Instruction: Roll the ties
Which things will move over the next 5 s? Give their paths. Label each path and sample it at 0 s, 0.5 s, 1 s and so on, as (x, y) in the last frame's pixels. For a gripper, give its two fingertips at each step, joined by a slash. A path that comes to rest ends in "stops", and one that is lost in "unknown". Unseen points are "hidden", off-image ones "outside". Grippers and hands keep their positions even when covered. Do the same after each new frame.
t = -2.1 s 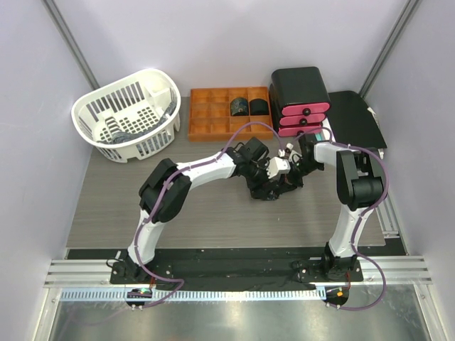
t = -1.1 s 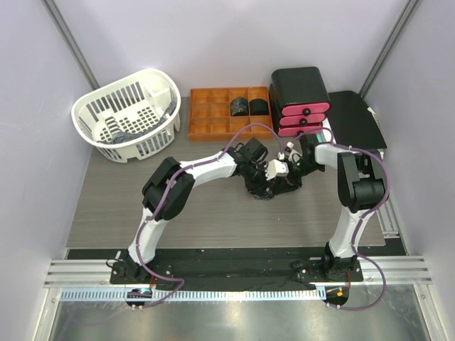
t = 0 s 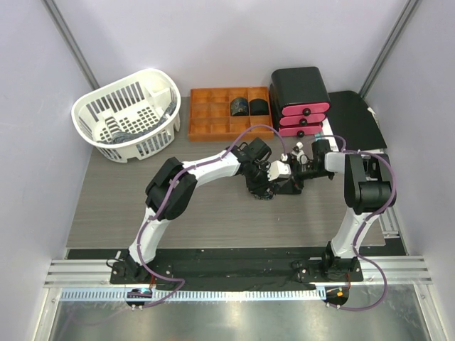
robot's left gripper: (261, 189)/(262, 195) (261, 189)/(262, 195) (261, 189)/(262, 195) (261, 189)/(262, 195) (261, 190)/(262, 196) (243, 186)/(248, 205) (246, 180)/(250, 201) (256, 185)/(256, 207) (259, 189)/(261, 210) (262, 193)/(263, 201) (248, 173)/(253, 195)
robot's right gripper: (269, 182)/(278, 192) (273, 178)/(286, 187) (267, 181)/(274, 189) (269, 183)/(276, 190) (272, 186)/(272, 186) (272, 189)/(272, 190) (268, 193)/(269, 193) (267, 191)/(267, 191) (266, 189)/(267, 189) stops

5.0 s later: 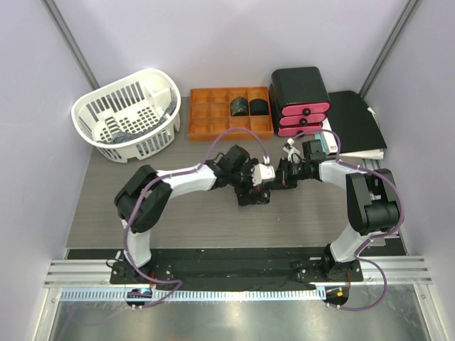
rolled dark floral tie: (259, 195) (256, 187) (252, 179) (248, 172) (243, 170) (239, 168) (238, 167) (237, 168) (230, 149) (221, 114) (213, 117)
robot's left gripper: (252, 180)/(256, 202) (220, 127)/(234, 151) (230, 167)/(246, 171) (233, 168)/(246, 156) (236, 173)/(245, 160) (239, 171)/(245, 160) (240, 169)/(244, 163) (239, 171)/(243, 165) (231, 148)/(237, 144) (219, 105)/(228, 105) (209, 126)/(218, 126)
robot's right gripper: (266, 187)/(266, 188) (264, 179)/(265, 179) (260, 173)/(261, 173) (256, 165)/(256, 166) (250, 163)/(250, 164) (246, 161)/(247, 162) (246, 160)/(246, 161) (245, 160)/(246, 164) (258, 144)/(263, 157) (266, 142)/(273, 155) (266, 146)/(273, 160)

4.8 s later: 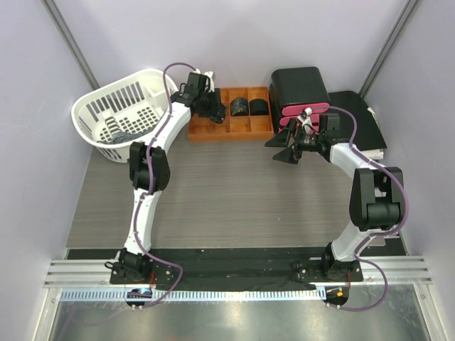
rolled dark floral tie: (218, 114) (208, 120) (201, 124) stops
robot's left gripper: (215, 115)/(224, 114) (203, 126)/(212, 126) (197, 122)/(207, 122) (194, 128)/(203, 129) (193, 130)/(204, 131) (191, 128)/(207, 129) (188, 121)/(209, 123) (192, 117)/(210, 118) (196, 112)/(207, 113) (195, 116)/(204, 118) (191, 109)/(212, 113)
robot's right gripper: (266, 145)/(273, 157) (266, 147)/(273, 160) (266, 148)/(273, 161) (266, 150)/(273, 163) stops

